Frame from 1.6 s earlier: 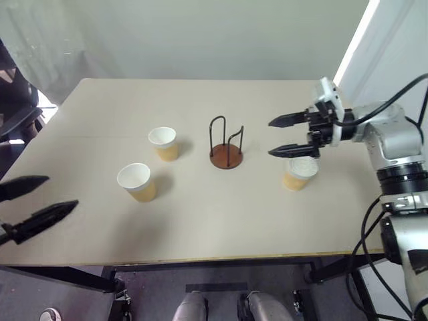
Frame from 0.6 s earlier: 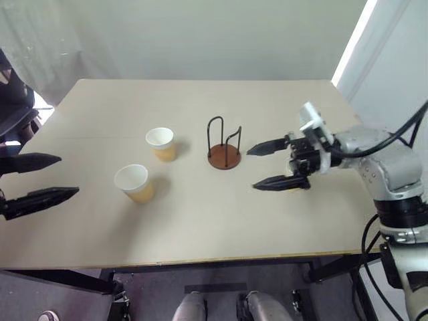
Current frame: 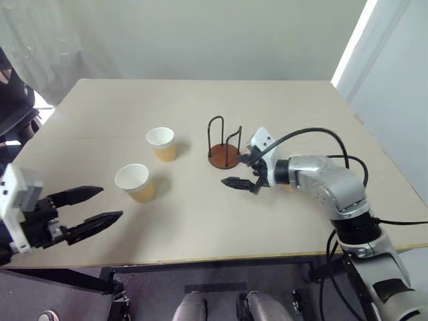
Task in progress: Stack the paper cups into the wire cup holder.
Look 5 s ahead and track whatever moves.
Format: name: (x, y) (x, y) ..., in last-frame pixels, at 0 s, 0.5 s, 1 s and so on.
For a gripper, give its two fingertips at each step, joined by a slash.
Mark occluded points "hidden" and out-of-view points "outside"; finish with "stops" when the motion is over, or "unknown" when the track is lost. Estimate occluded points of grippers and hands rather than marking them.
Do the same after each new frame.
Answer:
wire cup holder with wooden base: (225, 146) (224, 146) (223, 146) (222, 146) (217, 162) (214, 181) (214, 195) stops
left gripper: (104, 189)/(123, 213) (111, 186)/(133, 208) (117, 183)/(141, 203) (116, 180)/(140, 200) (114, 180)/(138, 201) (114, 179)/(137, 201) (114, 179)/(136, 201) (113, 176)/(135, 198) (114, 173)/(135, 195) (116, 174)/(136, 197) (117, 179)/(134, 205)
right gripper: (236, 159)/(221, 181) (226, 153)/(217, 171) (217, 147)/(213, 161) (220, 144)/(215, 152) (220, 160)/(217, 164) (219, 179)/(216, 183) (217, 194)/(216, 197) (225, 185)/(216, 212) (237, 191)/(234, 221) (251, 188)/(252, 220) (274, 174)/(280, 208)

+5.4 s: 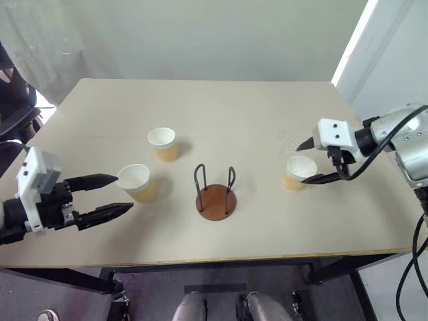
tan and white paper cup: (298, 173) (298, 173) (298, 173) (294, 172) (295, 172) (296, 172) (296, 171) (260, 143) (208, 146) (209, 155) (210, 162)
left gripper: (119, 178)/(134, 204) (117, 182)/(133, 209) (125, 169)/(136, 203) (150, 172)/(165, 205) (153, 183)/(170, 215) (156, 195)/(175, 225) (157, 199)/(177, 228) (157, 199)/(177, 229) (158, 203)/(177, 232) stops
right gripper: (296, 150)/(300, 182) (292, 164)/(300, 193) (291, 166)/(300, 195) (293, 167)/(301, 196) (294, 171)/(298, 192) (295, 174)/(295, 188) (296, 176)/(294, 185) (274, 143)/(264, 159) (221, 146)/(212, 163) (219, 158)/(214, 173) (219, 165)/(215, 179)

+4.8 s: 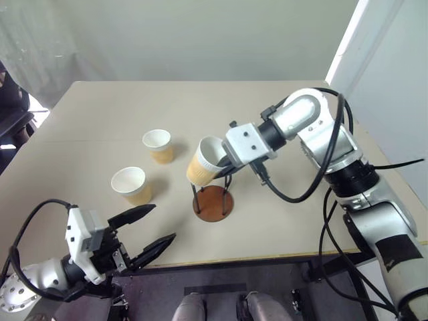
tan and white paper cup: (208, 161) (212, 163) (216, 165) (215, 169) (213, 179) (211, 188) stops
left gripper: (156, 205)/(176, 234) (155, 203)/(175, 231) (150, 196)/(172, 225) (142, 187)/(165, 214) (141, 190)/(165, 217) (134, 189)/(158, 216) (118, 172)/(141, 200) (114, 169)/(132, 196) (122, 175)/(132, 201) (134, 179)/(141, 206) (136, 184)/(143, 207)
right gripper: (217, 165)/(213, 178) (221, 166)/(217, 180) (225, 169)/(221, 182) (223, 173)/(222, 186) (217, 174)/(225, 190) (211, 169)/(228, 189) (228, 143)/(237, 165) (247, 132)/(251, 154) (253, 133)/(256, 155) (255, 137)/(258, 159) (256, 140)/(259, 163)

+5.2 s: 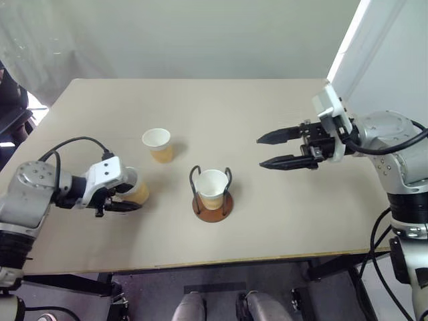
wire cup holder with wooden base: (212, 196) (212, 196) (215, 195) (220, 196) (225, 198) (226, 198) stops
tan and white paper cup: (211, 188) (213, 188) (215, 187) (220, 188) (225, 190) (226, 190) stops
tan and white paper cup: (130, 186) (136, 183) (175, 136) (201, 147) (215, 149) (223, 157) (227, 161) (225, 166) (231, 184) stops
tan and white paper cup: (158, 146) (160, 145) (163, 144) (166, 145) (171, 145) stops
left gripper: (134, 186)/(142, 206) (132, 181)/(146, 193) (167, 130)/(183, 150) (195, 140)/(207, 161) (209, 142)/(219, 163) (218, 150)/(226, 172) (223, 154)/(229, 175) (221, 160)/(227, 180) (245, 154)/(227, 183) (175, 130)/(172, 157) (165, 131)/(170, 156)
right gripper: (256, 141)/(259, 165) (271, 138)/(272, 160) (278, 134)/(276, 158) (281, 137)/(277, 160) (285, 138)/(280, 161) (284, 141)/(277, 164) (282, 141)/(276, 165) (282, 143)/(276, 166) (284, 142)/(276, 166) (283, 138)/(277, 162) (278, 140)/(273, 164)

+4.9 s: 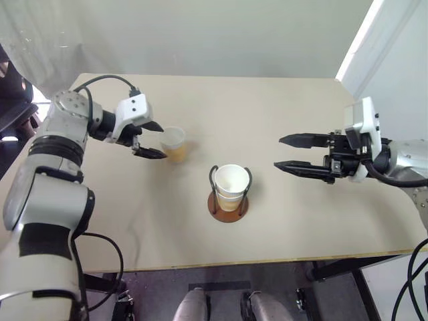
tan and white paper cup: (174, 144) (174, 144) (174, 144) (173, 144) (172, 148) (200, 140) (235, 128) (240, 149) (239, 157) (236, 162) (234, 171)
left gripper: (164, 131)/(168, 156) (169, 131)/(177, 155) (175, 136)/(183, 159) (182, 143)/(188, 157) (176, 146)/(183, 156) (199, 134)/(208, 149) (230, 120)/(240, 141) (237, 143)/(244, 162) (236, 151)/(242, 170) (232, 155)/(238, 174) (238, 165)/(233, 179)
right gripper: (279, 140)/(274, 164) (277, 140)/(272, 164) (275, 143)/(271, 167) (275, 144)/(271, 168) (275, 144)/(271, 168) (285, 142)/(280, 166) (298, 140)/(291, 165) (301, 142)/(292, 167) stops

